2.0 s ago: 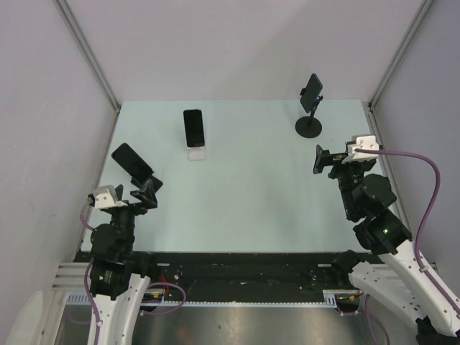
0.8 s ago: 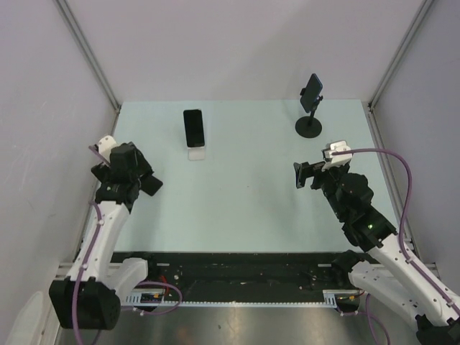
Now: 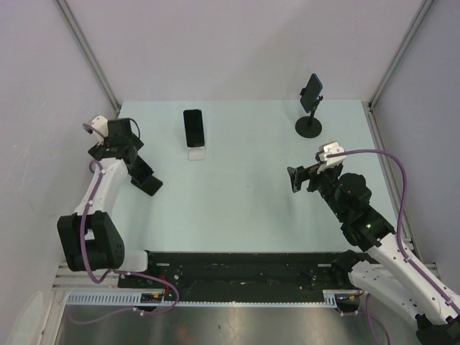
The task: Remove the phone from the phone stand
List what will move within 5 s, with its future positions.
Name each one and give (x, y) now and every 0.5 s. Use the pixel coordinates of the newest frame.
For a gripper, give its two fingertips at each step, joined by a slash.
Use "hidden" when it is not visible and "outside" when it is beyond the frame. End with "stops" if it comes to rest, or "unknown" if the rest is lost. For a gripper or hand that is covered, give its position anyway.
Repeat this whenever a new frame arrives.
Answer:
black phone: (132, 162) (132, 162) (132, 161) (135, 157) (159, 156) (199, 166) (216, 172) (235, 171) (285, 166) (311, 167) (312, 169)
robot's left gripper: (111, 163)/(129, 146) (112, 165)/(129, 148) (116, 163)/(129, 149) (114, 156)/(128, 141) (146, 148)/(162, 137) (193, 155)/(209, 147) (209, 163)/(225, 156) (203, 160)/(224, 153) (155, 158)/(181, 153) (150, 172)/(177, 169) (152, 172)/(178, 169)
robot's right gripper: (288, 167)/(315, 157) (286, 168)/(312, 157) (286, 169)/(312, 157) (286, 169)/(311, 156) (259, 183)/(278, 167) (232, 185)/(244, 176) (220, 187)/(226, 183) (229, 185)/(229, 185) (289, 172)/(289, 172) (314, 175)/(314, 175) (312, 176)/(317, 181)

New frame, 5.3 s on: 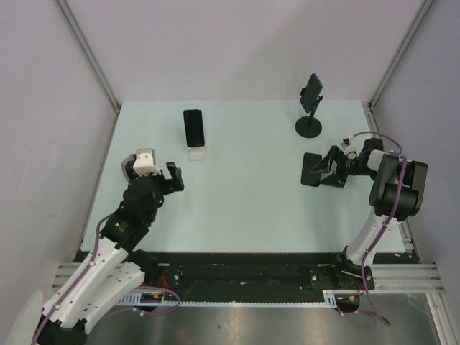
black folding phone stand: (144, 178) (144, 178) (144, 178) (144, 178) (144, 178) (144, 178) (144, 178) (144, 178) (141, 171) (136, 154) (132, 147)
robot's left gripper: (152, 171)/(179, 168) (153, 171)/(179, 168) (153, 171)/(179, 168) (153, 171)/(179, 168) (153, 171)/(179, 168) (149, 174)/(175, 169) (127, 175)/(150, 162) (124, 172)/(143, 157) (129, 172)/(142, 162) (124, 145)/(141, 139) (124, 137)/(140, 138)
robot's right gripper: (312, 172)/(321, 182) (311, 173)/(333, 177) (300, 177)/(323, 177) (303, 176)/(326, 174) (305, 177)/(328, 174) (292, 159)/(316, 156) (283, 160)/(306, 152) (276, 163)/(297, 154) (275, 163)/(295, 154) stops

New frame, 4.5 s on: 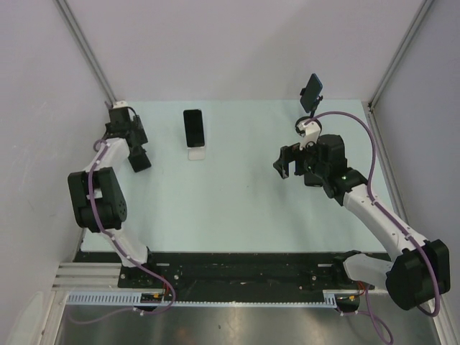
robot's left gripper: (124, 144)/(140, 139) (124, 137)/(140, 138) (127, 139)/(142, 141) (125, 140)/(141, 141) (121, 140)/(143, 140) (117, 122)/(140, 118) (166, 114)/(189, 111) (180, 120)/(203, 117) (183, 120)/(204, 118) (186, 122)/(203, 119) (183, 116)/(200, 112)

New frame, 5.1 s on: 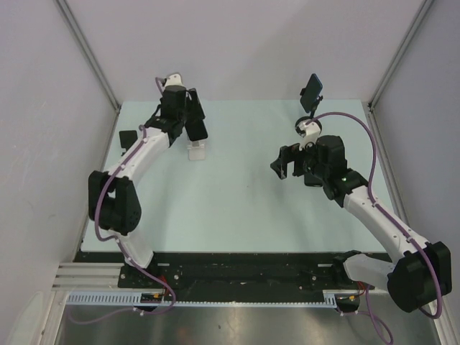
black phone: (194, 123) (208, 146) (221, 167) (221, 169) (254, 162) (292, 160) (318, 165) (331, 167) (331, 168) stops
robot's left gripper: (184, 115)/(201, 110) (200, 138)/(216, 131) (213, 156)/(228, 150) (211, 159)/(226, 153) (185, 150)/(208, 149) (171, 167)/(196, 169) stops
robot's right gripper: (271, 165)/(292, 157) (242, 171)/(256, 162) (221, 184)/(230, 176) (223, 178)/(224, 177) (249, 176)/(250, 176) (310, 168)/(311, 168) (335, 174)/(336, 174) (331, 176)/(331, 177) (328, 177)/(335, 181) (333, 171)/(347, 177) (331, 166)/(342, 170)

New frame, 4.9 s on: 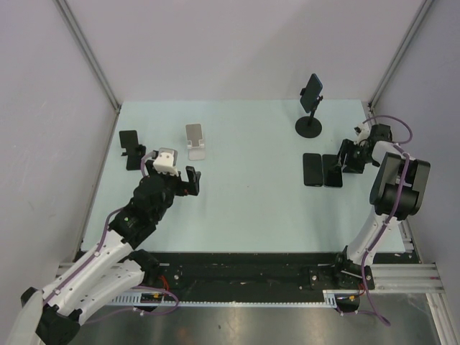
white phone stand: (195, 142) (195, 142) (195, 142) (195, 142) (195, 142) (195, 142) (193, 142) (178, 146) (162, 150) (156, 151) (156, 152)
robot's left gripper: (174, 168)/(199, 172) (174, 168)/(199, 172) (174, 169)/(200, 173) (182, 157)/(207, 159) (180, 140)/(204, 139) (183, 132)/(205, 130) (186, 136)/(202, 134) (172, 135)/(187, 135) (147, 145)/(163, 145) stops
robot's right gripper: (332, 167)/(343, 171) (328, 165)/(340, 169) (329, 159)/(348, 167) (327, 149)/(350, 156) (313, 160)/(337, 164) (307, 161)/(331, 163) (305, 162)/(329, 164) stops

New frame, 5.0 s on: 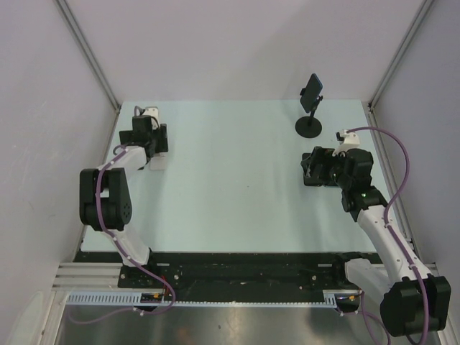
black round-base phone stand: (309, 115) (309, 115) (309, 115) (309, 115) (309, 115) (299, 119) (269, 139) (248, 165) (239, 183) stops
blue-edged phone: (311, 93) (311, 93) (311, 93) (311, 93) (311, 93) (300, 97) (269, 117) (246, 144) (236, 165) (233, 168) (233, 169)
robot's left gripper: (148, 145)/(164, 145) (142, 140)/(165, 138) (170, 149)/(193, 148) (177, 172)/(200, 175) (180, 174)/(203, 178) (181, 175)/(203, 179) (183, 175)/(205, 180) (190, 175)/(210, 180) (202, 170)/(219, 178) (207, 167)/(223, 176) (210, 167)/(223, 175)
robot's right gripper: (302, 162)/(325, 162) (305, 160)/(328, 160) (315, 124)/(341, 126) (317, 99)/(337, 99) (311, 90)/(325, 89) (309, 92)/(311, 91) (271, 113)/(272, 112) (238, 154)/(239, 152) (234, 166)/(235, 165) (231, 167)/(236, 160) (227, 167)/(231, 161)

